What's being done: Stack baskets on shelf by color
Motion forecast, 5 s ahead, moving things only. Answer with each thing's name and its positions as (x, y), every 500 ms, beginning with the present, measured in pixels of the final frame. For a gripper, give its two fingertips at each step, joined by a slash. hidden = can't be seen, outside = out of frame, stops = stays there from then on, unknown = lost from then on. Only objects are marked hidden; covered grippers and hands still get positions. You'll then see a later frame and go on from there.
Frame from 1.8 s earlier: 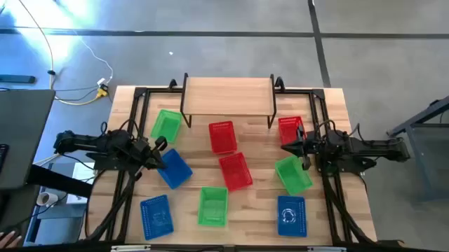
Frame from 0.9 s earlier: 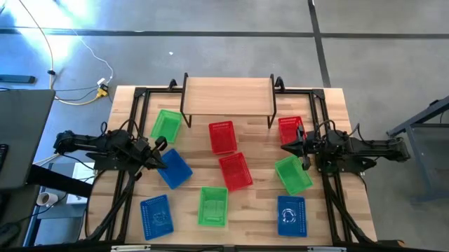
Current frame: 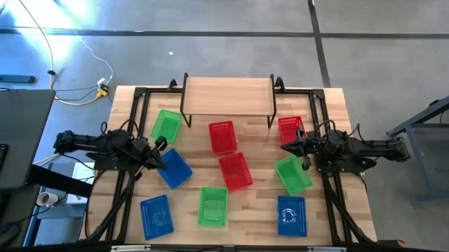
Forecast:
robot's right gripper: (281, 147)/(281, 147) (281, 147)/(280, 147) (280, 147)/(280, 147) (280, 147)/(280, 147) (280, 143)/(280, 143) (283, 136)/(283, 136) (294, 118)/(294, 118) (299, 115)/(299, 115) (308, 119)/(308, 119) (307, 115)/(307, 115) (305, 116)/(305, 116)

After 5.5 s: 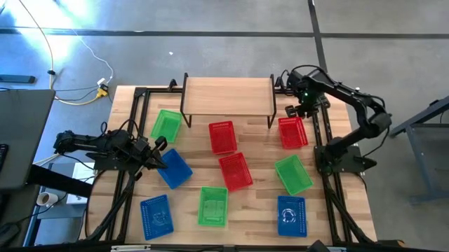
red plastic basket: (293, 132) (293, 132) (293, 132) (293, 132) (294, 132) (295, 131) (297, 124) (299, 118) (298, 116) (294, 117) (284, 124)
robot's right gripper: (303, 119)/(307, 118) (300, 122)/(305, 121) (299, 124)/(304, 122) (298, 127)/(303, 125) (302, 126)/(302, 126) (302, 123)/(302, 123) (306, 115)/(306, 115) (309, 111)/(309, 111) (309, 109)/(309, 109) (305, 109)/(305, 109) (294, 116)/(294, 116)

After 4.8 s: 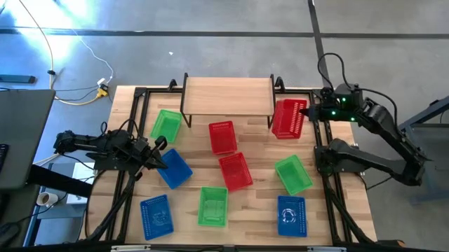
red plastic basket: (289, 119) (276, 133) (258, 145) (247, 152) (241, 160) (238, 165) (237, 167) stops
robot's right gripper: (298, 111)/(298, 111) (284, 124)/(284, 124) (265, 136)/(265, 136) (252, 138)/(252, 138) (248, 153)/(248, 153) (243, 156)/(243, 156) (243, 158)/(243, 158) (244, 157)/(244, 157) (243, 159)/(243, 159) (244, 160)/(244, 160) (244, 160)/(247, 159)

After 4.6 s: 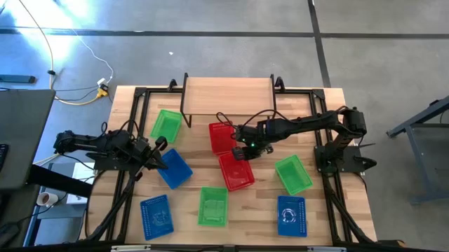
robot's right gripper: (244, 160)/(245, 160) (244, 159)/(247, 158) (241, 160)/(244, 158) (241, 154)/(244, 152) (254, 151)/(257, 148) (253, 148)/(256, 146) (250, 148)/(253, 146) (250, 147)/(253, 145) (249, 150)/(253, 147) (245, 160)/(252, 155) (244, 166)/(250, 161)

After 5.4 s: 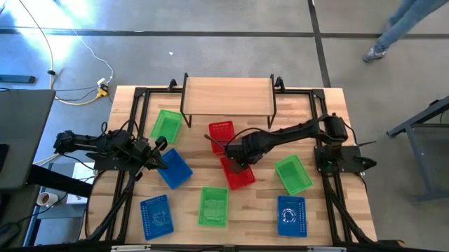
red plastic basket: (238, 170) (238, 170) (240, 172) (243, 172) (243, 158) (249, 118) (256, 87) (257, 90) (257, 94) stops
red plastic basket: (238, 171) (238, 171) (240, 173) (243, 173) (243, 159) (249, 119) (256, 88) (257, 91) stops
robot's right gripper: (244, 164)/(250, 160) (245, 166)/(249, 162) (248, 164)/(248, 164) (250, 162)/(250, 162) (250, 150)/(250, 150) (256, 112)/(256, 112) (264, 86)/(264, 86) (265, 90)/(265, 90) (266, 94)/(266, 94) stops

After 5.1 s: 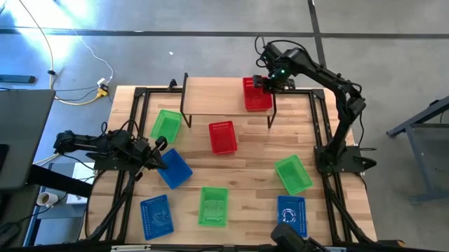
robot's left gripper: (168, 168)/(168, 168) (168, 168)/(168, 168) (166, 167)/(166, 167) (171, 144)/(169, 149) (177, 123)/(177, 128) (193, 122)/(195, 125) (204, 128)/(208, 130) (210, 132)/(213, 134) (209, 130)/(213, 132) (208, 137)/(212, 139) (209, 140)/(213, 141)
robot's right gripper: (264, 94)/(268, 94) (266, 88)/(270, 89) (271, 83)/(275, 83) (274, 85)/(278, 84) (268, 88)/(271, 86) (268, 89)/(271, 87) (268, 91)/(271, 89) (272, 96)/(275, 93) stops

